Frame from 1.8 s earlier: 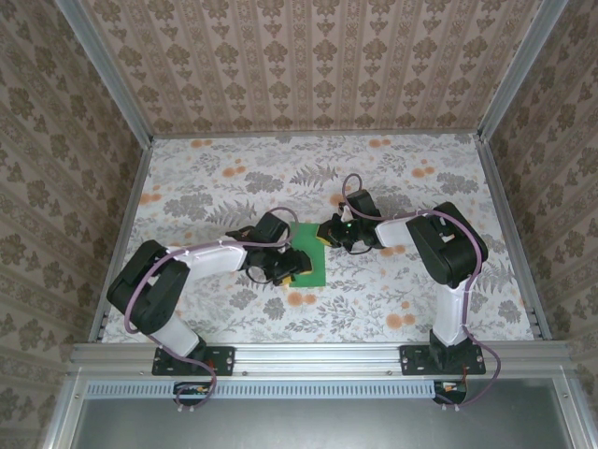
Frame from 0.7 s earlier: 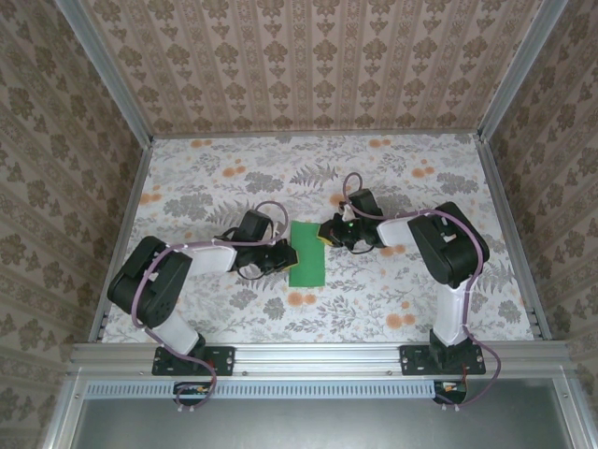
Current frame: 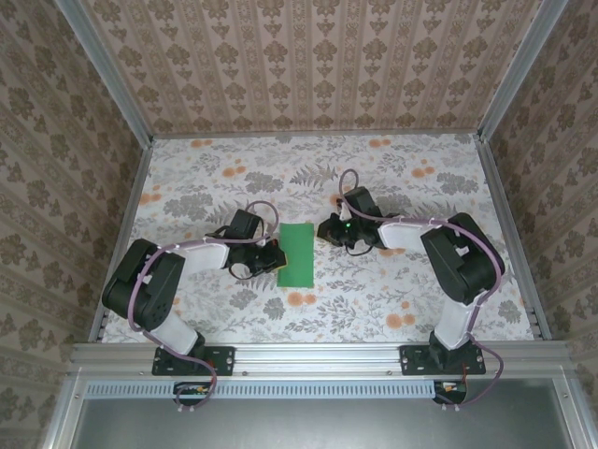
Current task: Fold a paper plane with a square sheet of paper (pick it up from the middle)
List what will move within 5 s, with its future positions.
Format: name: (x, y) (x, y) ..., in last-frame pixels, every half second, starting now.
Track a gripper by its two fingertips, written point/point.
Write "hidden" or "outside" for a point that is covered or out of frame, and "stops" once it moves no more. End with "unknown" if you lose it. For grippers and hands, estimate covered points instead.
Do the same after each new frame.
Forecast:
robot's left gripper: (285, 264)/(285, 264) (285, 266)/(289, 264) (288, 271)/(293, 268) (293, 264)/(299, 259) (293, 262)/(303, 255) (294, 262)/(300, 257) (294, 262)/(300, 257) (294, 261)/(300, 257) (299, 254)/(305, 250) (297, 257)/(302, 255) (295, 259)/(302, 258)
robot's right gripper: (317, 235)/(318, 236) (304, 253)/(305, 254) (307, 254)/(308, 254) (305, 253)/(309, 254) (311, 242)/(320, 246) (304, 253)/(312, 256) (303, 254)/(308, 257) (306, 255)/(306, 255) (310, 254)/(310, 254) stops

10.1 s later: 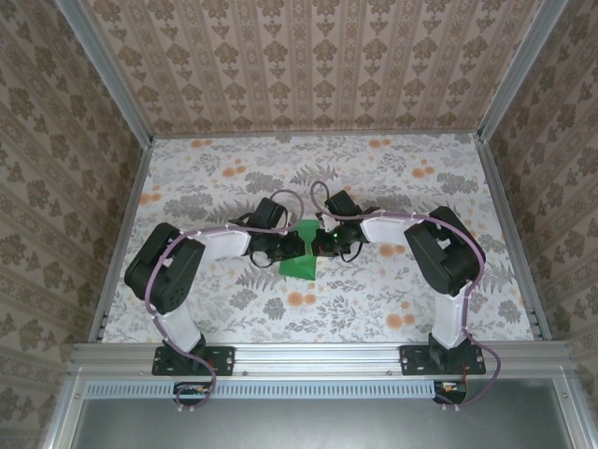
robot's left gripper: (301, 253)/(304, 253) (299, 256)/(301, 256) (288, 253)/(291, 252) (280, 242)/(282, 242) (296, 258)/(297, 257) stops
robot's right gripper: (314, 254)/(314, 254) (314, 254)/(314, 254) (315, 255)/(315, 255) (315, 255)/(315, 255) (315, 255)/(315, 255) (320, 254)/(320, 254) (311, 268)/(311, 268) (303, 267)/(303, 267) (307, 268)/(307, 268) (310, 269)/(310, 269) (313, 271)/(314, 271)

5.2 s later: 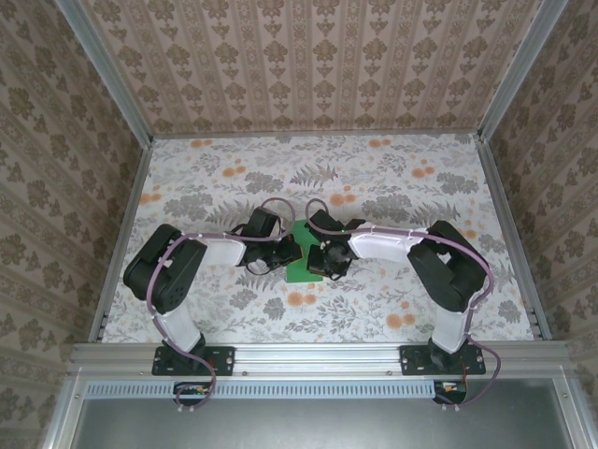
robot's right gripper: (316, 273)/(316, 273) (326, 279)/(326, 279) (310, 267)/(310, 267) (305, 266)/(305, 266) (312, 271)/(312, 271) (327, 280)/(327, 280) (310, 265)/(310, 265) (311, 271)/(311, 271) stops

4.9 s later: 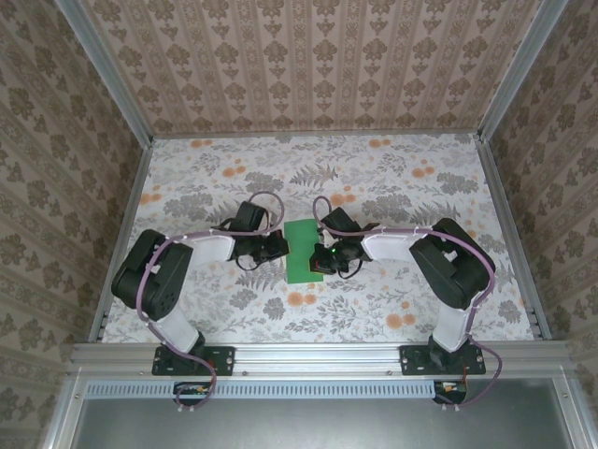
robot's left gripper: (287, 251)/(287, 251) (296, 255)/(296, 255) (297, 256)/(297, 256) (296, 255)/(299, 254) (273, 241)/(291, 232) (261, 243)/(284, 231) (262, 244)/(284, 231) (264, 243)/(286, 231) (280, 252)/(296, 243) (293, 253)/(303, 247) (300, 252)/(307, 247)
robot's right gripper: (312, 272)/(312, 272) (312, 272)/(312, 272) (318, 278)/(319, 278) (329, 276)/(336, 277) (314, 249)/(328, 251) (309, 249)/(321, 251) (311, 246)/(322, 249) (310, 250)/(315, 251) (315, 249)/(315, 249) (319, 247)/(319, 247) (320, 245)/(320, 245)

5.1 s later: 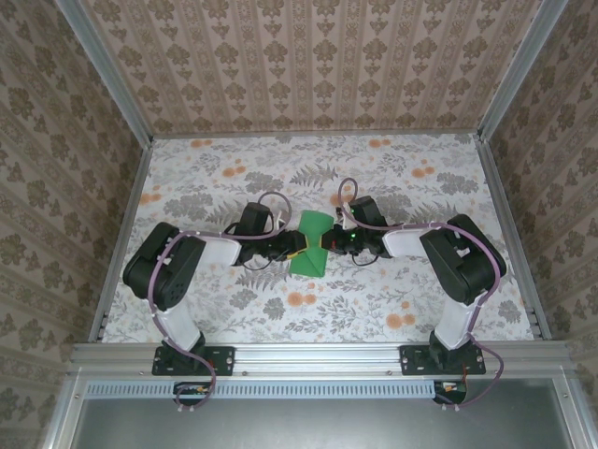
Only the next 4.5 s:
green folded paper: (312, 244) (314, 245) (314, 244) (315, 243) (313, 244) (288, 216) (268, 223) (257, 237) (268, 242) (279, 248)
robot's left gripper: (301, 250)/(308, 246) (305, 249)/(310, 246) (302, 249)/(308, 245) (304, 245)/(310, 242) (307, 244)/(307, 243) (280, 212)/(280, 212) (250, 213)/(250, 213) (277, 236)/(277, 236) (302, 255)/(307, 257) (304, 255)/(316, 258)
robot's right gripper: (320, 244)/(320, 244) (320, 244)/(320, 244) (321, 243)/(321, 243) (321, 243)/(321, 243) (322, 240)/(333, 245) (347, 226)/(372, 232) (359, 229)/(386, 234) (367, 232)/(396, 239) (381, 232)/(410, 243) (370, 235)/(394, 245)

